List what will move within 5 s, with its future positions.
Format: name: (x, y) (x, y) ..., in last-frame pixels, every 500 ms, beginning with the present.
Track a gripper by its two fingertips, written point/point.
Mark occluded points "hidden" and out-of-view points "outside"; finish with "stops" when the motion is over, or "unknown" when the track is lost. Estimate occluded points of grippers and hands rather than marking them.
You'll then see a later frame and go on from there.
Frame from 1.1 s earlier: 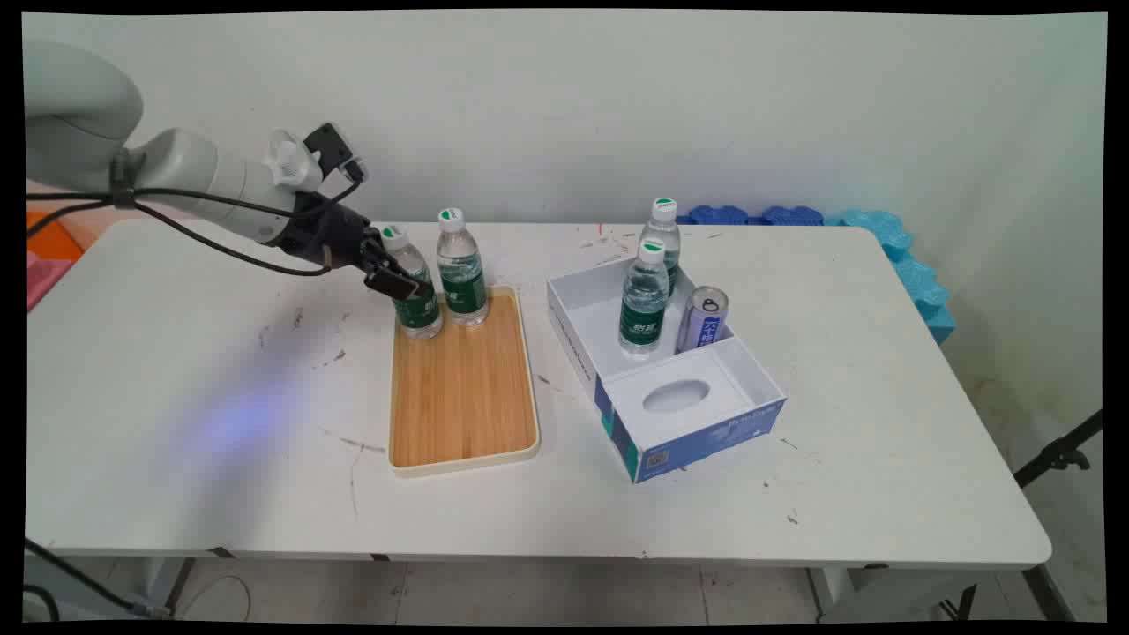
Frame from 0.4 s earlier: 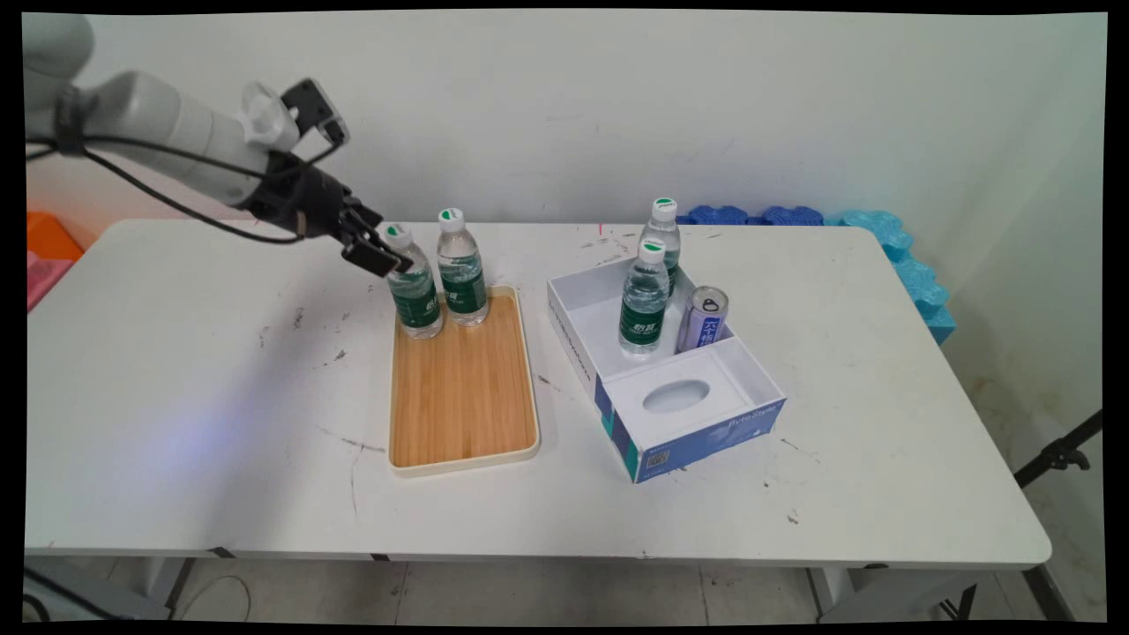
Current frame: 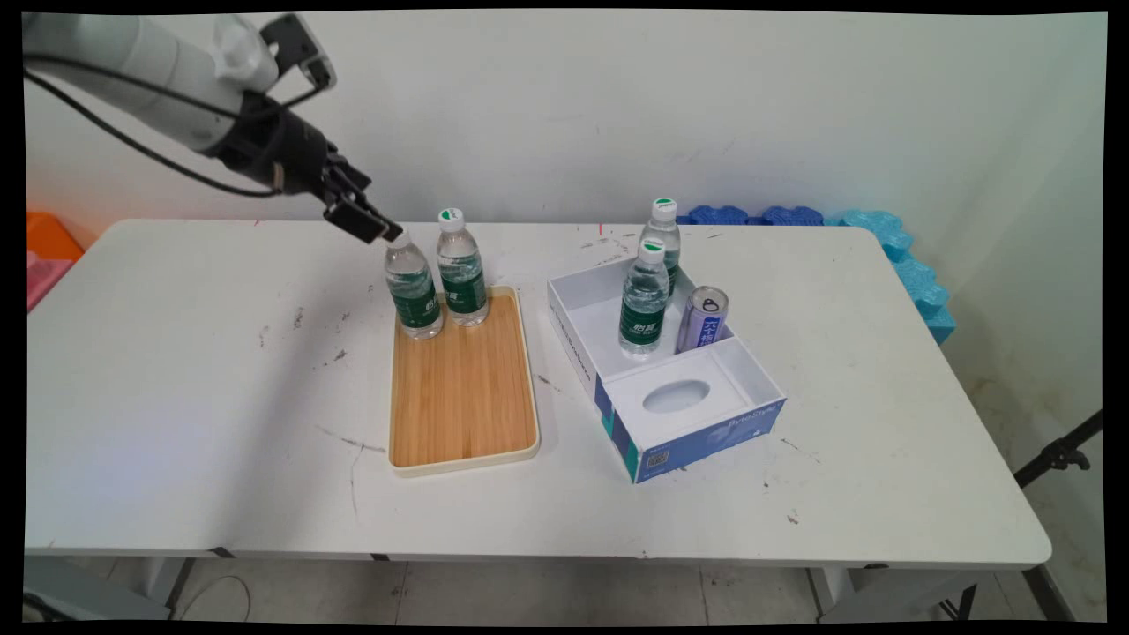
water bottle with green label: (644, 302) (644, 302) (644, 302) (644, 302) (644, 302) (646, 303) (650, 299) (639, 273) (602, 254) (547, 255) (502, 278)
black robot gripper: (386, 238)/(367, 182) (436, 227)/(422, 169) (536, 252)/(527, 192) (604, 284)/(597, 224) (642, 309)/(637, 250) (660, 312)/(655, 260) (663, 303)/(658, 269) (652, 275)/(646, 242) (614, 254)/(608, 220) (557, 255)/(549, 220) (508, 279)/(501, 246)

